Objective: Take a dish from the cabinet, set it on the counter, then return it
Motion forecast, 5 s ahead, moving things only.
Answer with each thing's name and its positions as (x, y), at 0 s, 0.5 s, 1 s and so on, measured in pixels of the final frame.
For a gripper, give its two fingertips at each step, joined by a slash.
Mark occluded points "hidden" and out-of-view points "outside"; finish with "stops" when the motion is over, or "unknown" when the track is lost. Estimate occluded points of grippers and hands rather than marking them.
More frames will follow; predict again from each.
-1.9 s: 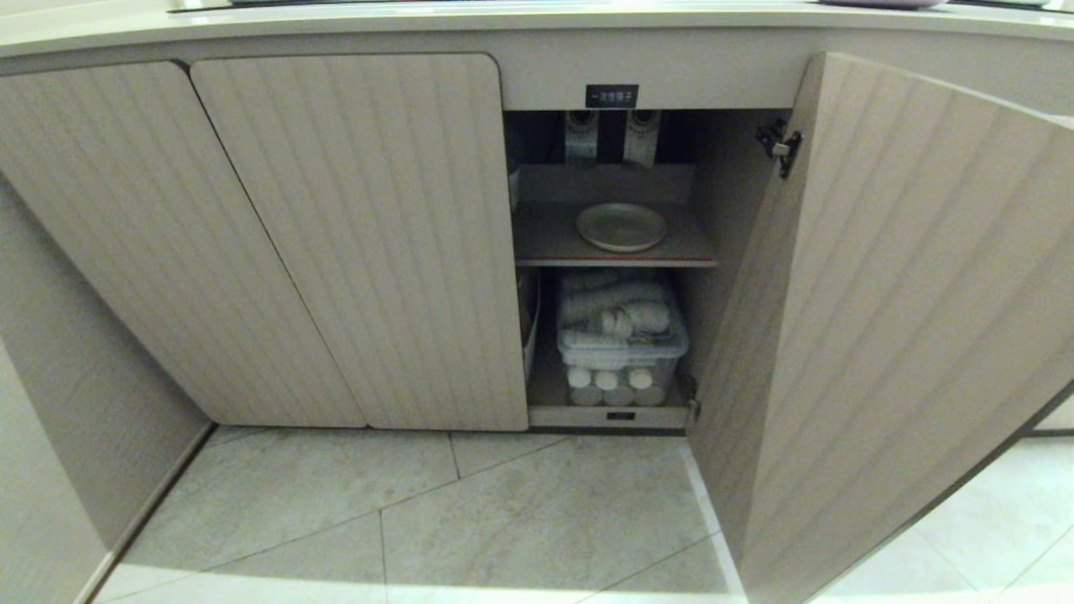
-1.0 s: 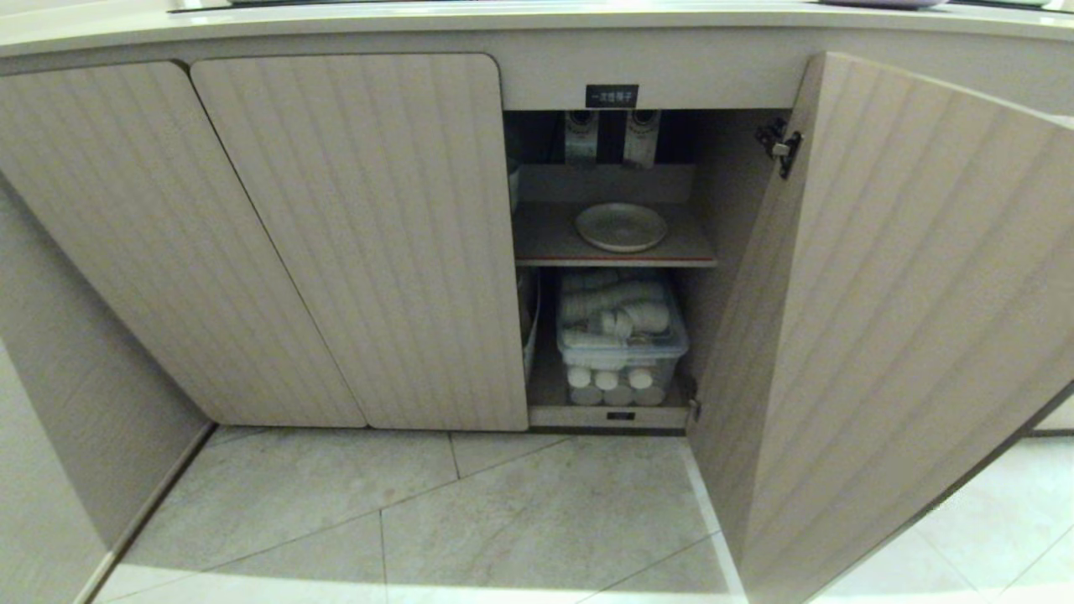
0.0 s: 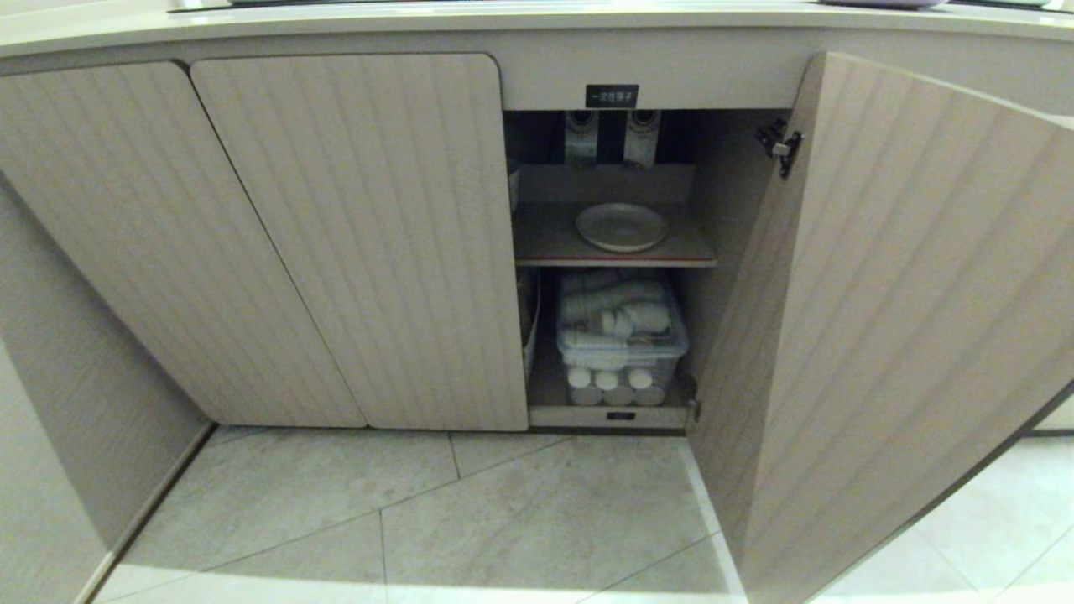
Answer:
round beige plate: (621, 226) (621, 226) (629, 226) (641, 226) (679, 226) (690, 225) (690, 225) (691, 228) (699, 244) (716, 274) (733, 304)

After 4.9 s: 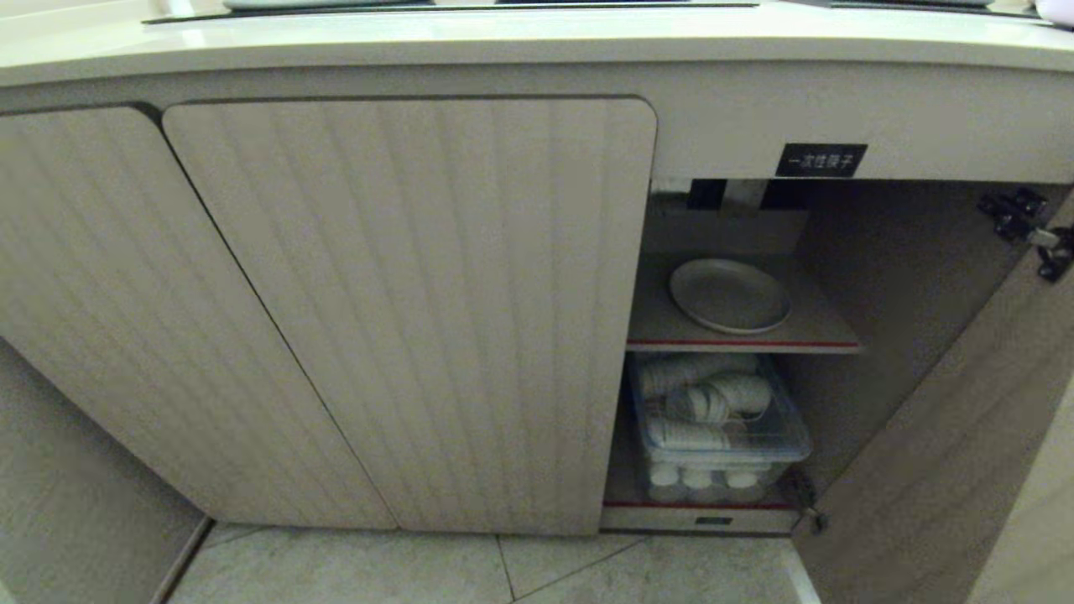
round beige plate: (728, 295) (746, 326) stops
robot's right gripper: outside outside outside outside outside outside (1039, 581)/(1041, 578) (934, 476)/(936, 475) (858, 419)/(861, 419) (839, 387)/(842, 387) (837, 375)/(840, 375)

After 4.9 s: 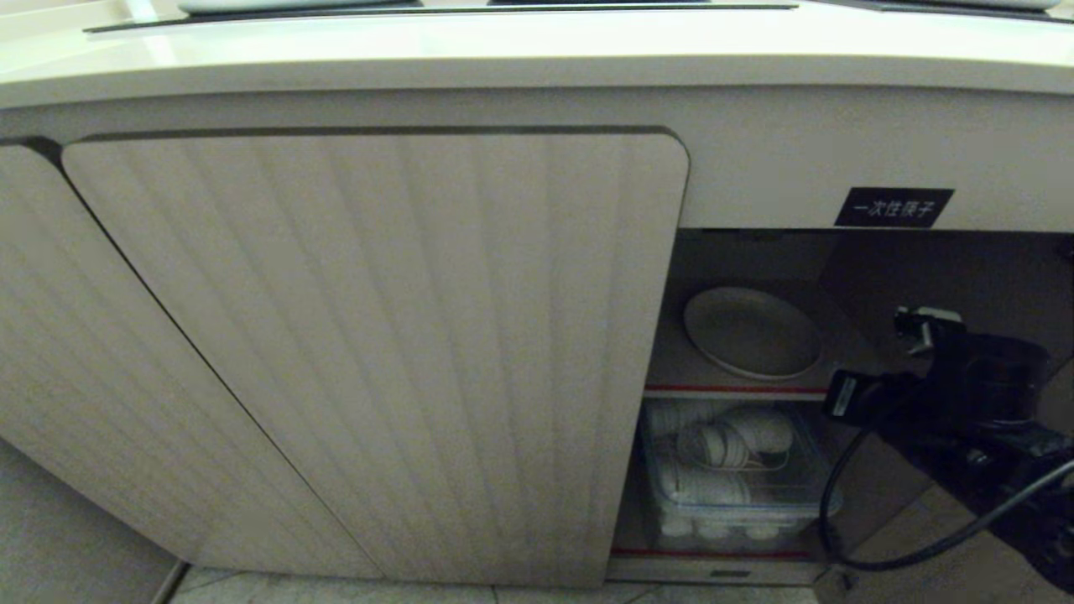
robot's right gripper: (837, 377)/(840, 377) (827, 356)/(830, 356) (816, 348)/(819, 348) (811, 346)/(813, 347) (811, 342)/(813, 343) (798, 337)/(833, 342) (787, 333)/(847, 341) (797, 325)/(867, 337) (803, 313)/(876, 327) (796, 321)/(869, 334) (794, 323)/(867, 335)

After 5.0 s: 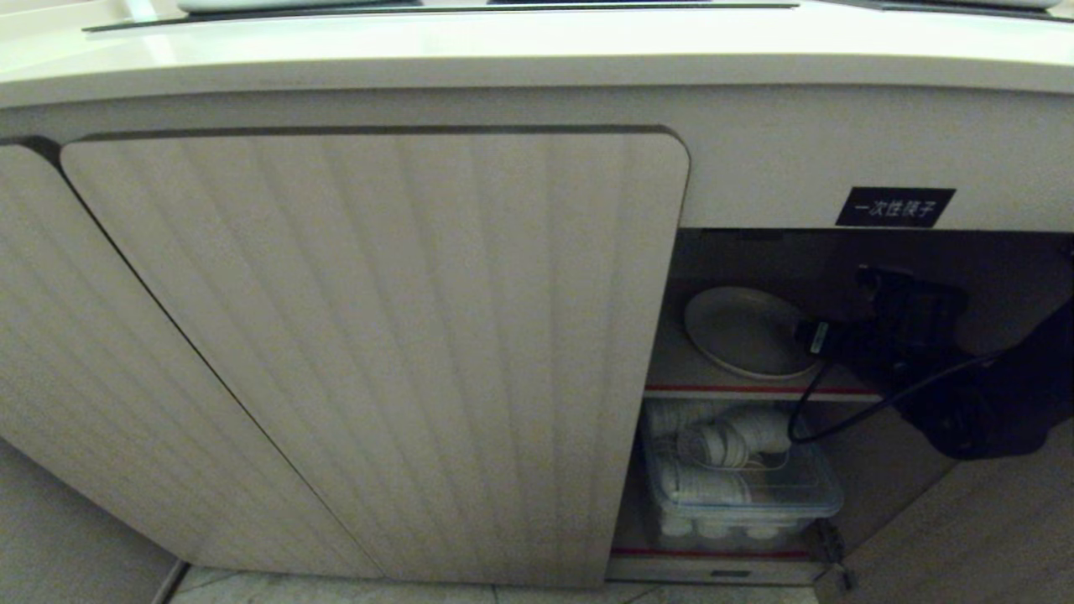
robot's right gripper: (794, 323)/(867, 335) (796, 332)/(869, 344) (793, 333)/(866, 344) (790, 337)/(863, 348) (787, 339)/(860, 349) (788, 344)/(860, 356) (788, 353)/(861, 365) stops

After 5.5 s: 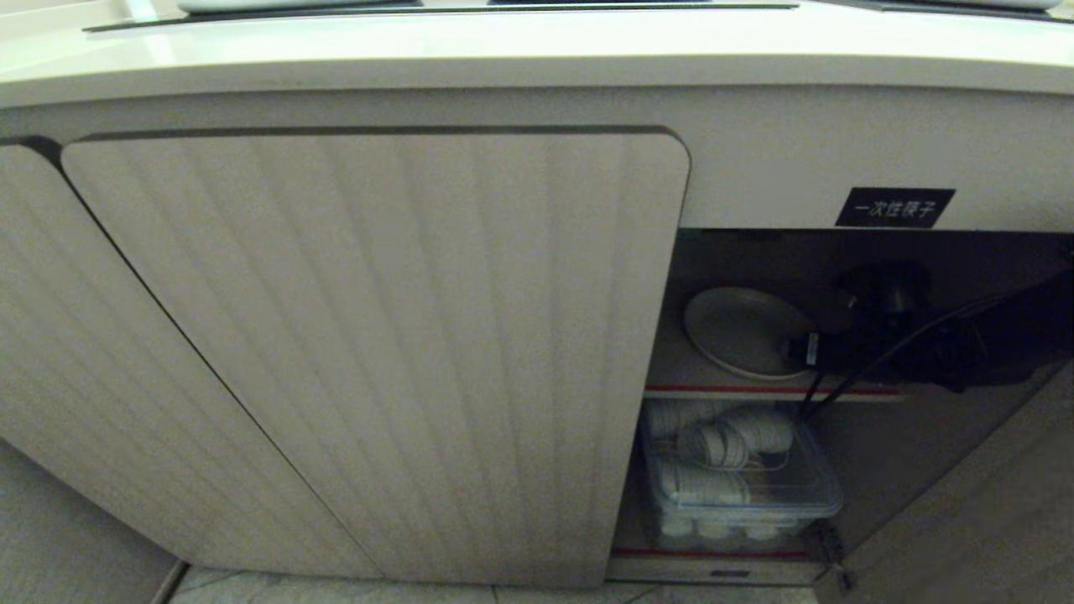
robot's right gripper: (785, 360)/(857, 370) (785, 358)/(858, 368) (785, 348)/(858, 358) (783, 345)/(857, 355) (783, 345)/(856, 355) (784, 347)/(857, 356) (784, 346)/(857, 356) (804, 347)/(835, 351) (818, 348)/(820, 349) stops

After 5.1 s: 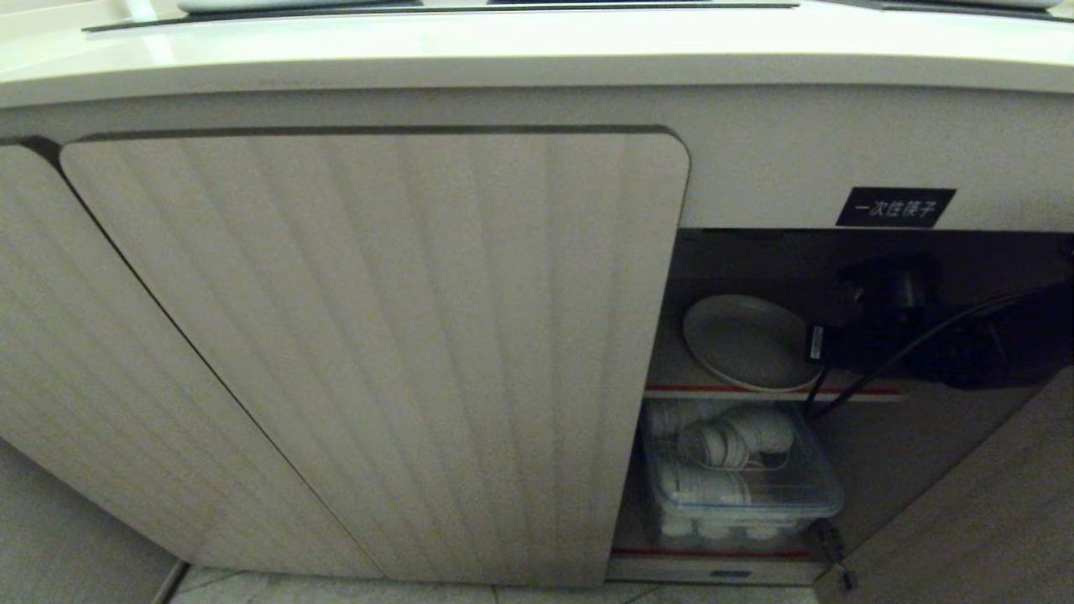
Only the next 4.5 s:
round beige plate: (754, 342) (756, 350) (758, 358) (765, 368) (771, 378) (781, 392) (783, 411) (788, 449) (794, 503) (791, 547)
robot's right gripper: (823, 354)/(825, 355) (825, 359)/(827, 360) (832, 365)/(835, 365) (840, 371)/(842, 372) (849, 382)/(851, 383) (866, 394)/(868, 395) (873, 410)/(875, 411) (882, 449)/(885, 450) (892, 503)/(896, 503) (890, 543)/(893, 544)

